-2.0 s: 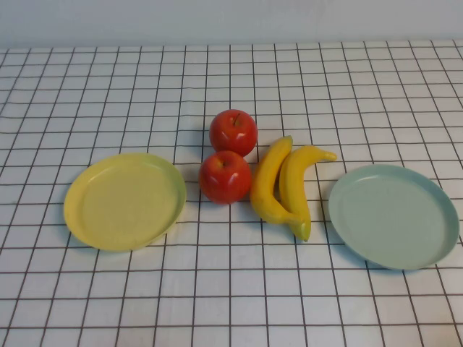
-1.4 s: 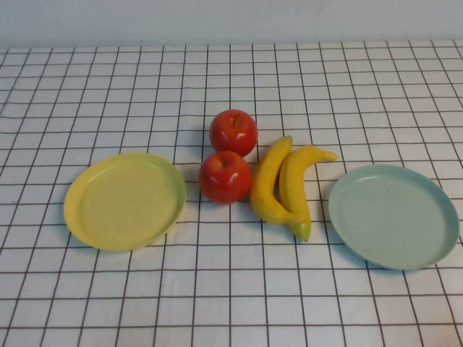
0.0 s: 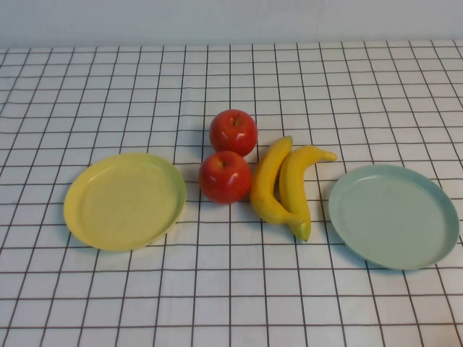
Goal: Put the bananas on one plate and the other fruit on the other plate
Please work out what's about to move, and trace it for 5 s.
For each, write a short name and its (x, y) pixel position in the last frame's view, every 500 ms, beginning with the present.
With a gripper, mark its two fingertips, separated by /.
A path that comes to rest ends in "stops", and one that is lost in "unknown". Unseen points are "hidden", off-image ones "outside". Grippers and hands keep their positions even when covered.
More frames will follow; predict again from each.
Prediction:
red apple: (225, 177) (225, 177) (225, 177) (225, 177) (225, 177) (225, 177) (224, 177) (222, 176) (221, 172) (167, 167) (102, 172)
robot's left gripper: outside (27, 116)/(29, 116) (161, 143)/(199, 179) (191, 143)/(225, 173) (199, 156)/(231, 184) (220, 149)/(252, 174) (219, 149)/(250, 175) (208, 154)/(239, 181) (208, 155)/(238, 178) (190, 117)/(221, 143) (67, 134)/(107, 151)

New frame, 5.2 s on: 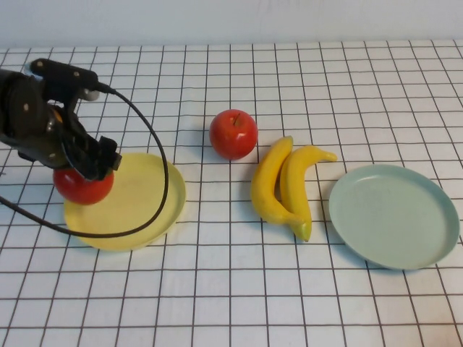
red apple: (83, 176) (91, 194) (90, 181) (89, 187) (87, 192) (87, 187) stops
robot's left gripper: (67, 155)/(106, 166) (75, 174)/(113, 183) (72, 160)/(112, 168) (77, 170)/(120, 182) (74, 164)/(118, 177) (99, 147)/(142, 154) (181, 87)/(220, 110) (197, 126)/(233, 146) (214, 112)/(249, 130) (219, 112)/(252, 131) (220, 112)/(251, 130)

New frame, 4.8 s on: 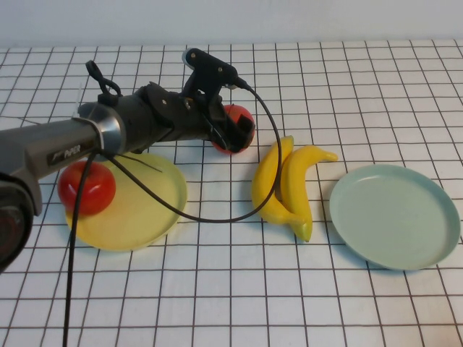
red apple: (231, 129) (240, 134) (175, 146) (137, 178) (142, 182) (148, 184) (150, 196) (127, 216) (153, 201) (158, 185) (153, 202)
robot's left gripper: (217, 113)/(250, 132) (228, 115)/(256, 131) (164, 119)/(196, 140) (128, 159)/(162, 175) (127, 161)/(166, 177) (121, 146)/(161, 163) (117, 152)/(158, 168) (110, 111)/(148, 125) (113, 135)/(113, 135) (22, 200)/(23, 200) outside

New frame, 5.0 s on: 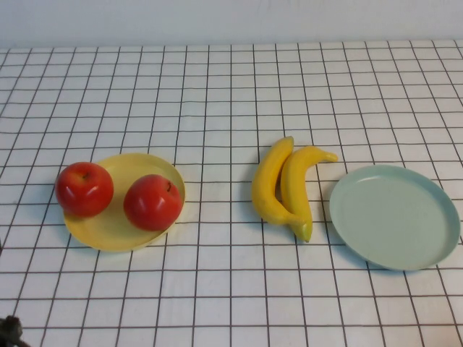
red apple: (153, 202) (157, 194) (158, 188) (153, 203) (158, 189) (158, 192) (155, 198) stops
robot's right gripper: outside outside outside outside outside outside outside outside outside outside (350, 161)/(350, 161)

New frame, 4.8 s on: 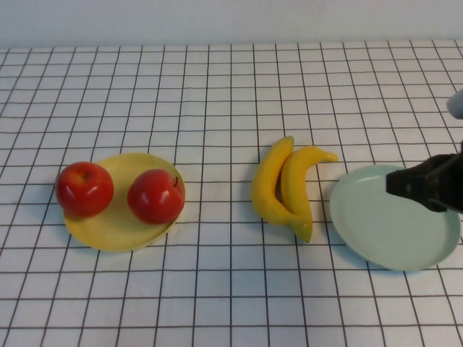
yellow banana: (297, 186) (297, 186) (297, 186) (300, 186) (306, 145) (404, 192) (426, 208) (424, 210) (421, 210) stops
yellow banana: (269, 184) (269, 184) (269, 184) (270, 186) (273, 192) stops
robot's right gripper: (394, 181)/(394, 181) (330, 157)/(330, 157) (299, 162)/(301, 162) (285, 186)/(315, 182) (286, 168)/(308, 166) (384, 184)/(411, 180) (429, 212)/(456, 210) (407, 221)/(430, 218) (401, 202)/(433, 198) (310, 173)/(340, 173) (244, 189)/(272, 184)

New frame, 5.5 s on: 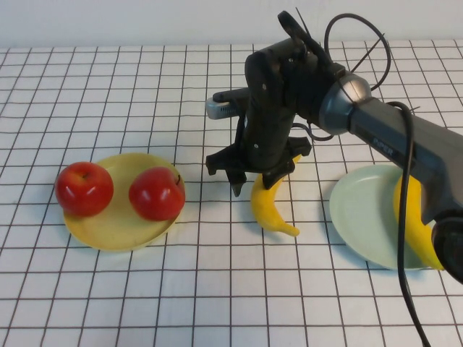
yellow banana: (270, 189) (273, 190) (275, 191) (310, 200) (394, 220) (388, 217) (383, 213) (378, 209) (381, 211) (383, 212) (386, 214)
robot's right gripper: (239, 189)/(265, 184) (257, 186)/(283, 180) (261, 212)/(286, 206) (263, 178)/(284, 172) (369, 231)/(395, 227) (366, 230)/(391, 230) (359, 232)/(387, 231) (363, 226)/(389, 225) (425, 149)/(431, 149) outside outside

